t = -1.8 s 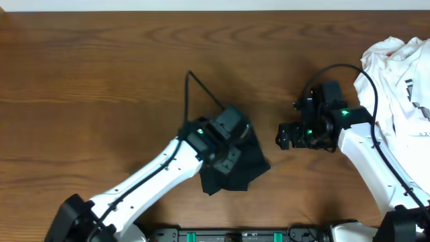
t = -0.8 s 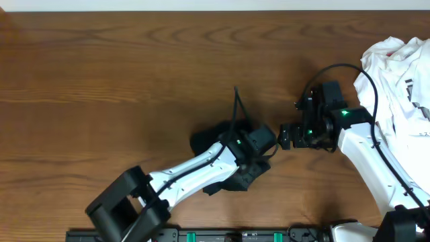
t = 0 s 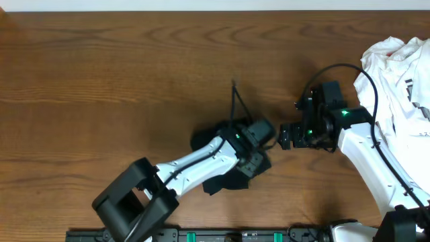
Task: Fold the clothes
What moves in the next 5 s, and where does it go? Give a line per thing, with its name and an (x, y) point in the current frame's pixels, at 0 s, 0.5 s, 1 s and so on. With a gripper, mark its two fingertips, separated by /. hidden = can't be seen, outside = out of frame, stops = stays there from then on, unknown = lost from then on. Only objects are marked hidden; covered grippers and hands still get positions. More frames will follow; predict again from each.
folded black garment: (229, 153) (229, 153) (229, 153) (229, 153) (229, 153) (229, 153) (227, 148) (225, 142) (221, 135) stops
robot's left gripper: (249, 161)/(250, 161) (240, 157)/(240, 157) (240, 169)/(241, 170) (243, 178)/(244, 178) (244, 181)/(244, 181) (248, 186)/(249, 186) (251, 185)/(252, 186) (255, 162)/(256, 162) (235, 128)/(249, 131) (195, 115)/(226, 120) (178, 135)/(209, 137)

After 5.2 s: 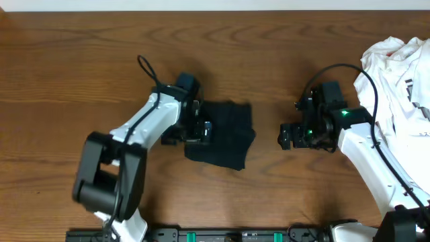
folded black garment: (220, 134) (220, 133) (199, 118) (174, 100) (128, 81) (98, 79) stops
robot's left gripper: (179, 142)/(209, 143) (190, 142)/(210, 143) (199, 140)/(201, 140) (167, 115)/(168, 115) (108, 88)/(110, 87) (79, 88)/(81, 88) (79, 83)/(81, 84) (56, 71)/(89, 74) (64, 72)/(69, 71) (75, 93)/(77, 92) (74, 74)/(76, 72)

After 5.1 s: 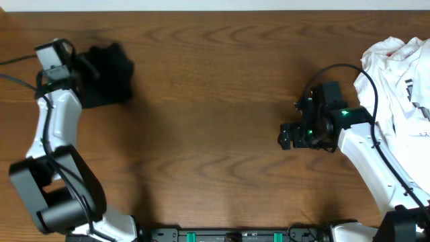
robot's left gripper: (79, 64)/(81, 63) (119, 69)/(121, 68) (122, 81)/(124, 80) (117, 92)/(118, 91) (105, 74)/(115, 69) (88, 62)/(120, 48) stops
robot's right gripper: (280, 141)/(311, 140) (280, 141)/(311, 140) (280, 141)/(311, 140) (280, 141)/(311, 140) (280, 141)/(311, 140) (280, 141)/(311, 140) (280, 141)/(311, 140) (280, 141)/(311, 140) (280, 141)/(311, 140) (284, 134)/(315, 131) (291, 135)/(325, 124)

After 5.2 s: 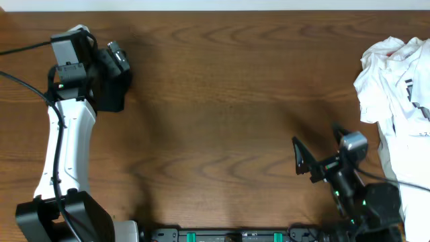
robot's left gripper: (89, 62)/(120, 48) (89, 62)/(120, 48) (89, 62)/(120, 48) (89, 62)/(120, 48) (89, 62)/(120, 48) (89, 62)/(120, 48) (71, 53)/(107, 38) (54, 89)/(99, 77) (92, 125)/(132, 121) (115, 152)/(149, 147) (114, 148)/(148, 144)
robot's right gripper: (295, 138)/(329, 124) (299, 140)/(335, 125) (296, 141)/(329, 131) stops

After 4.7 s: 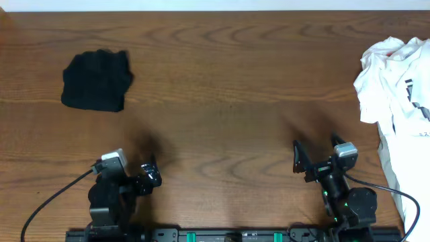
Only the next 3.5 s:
robot's left gripper: (120, 160)/(152, 155) (111, 140)/(146, 137) (116, 135)/(150, 134) (117, 139)/(151, 136) stops

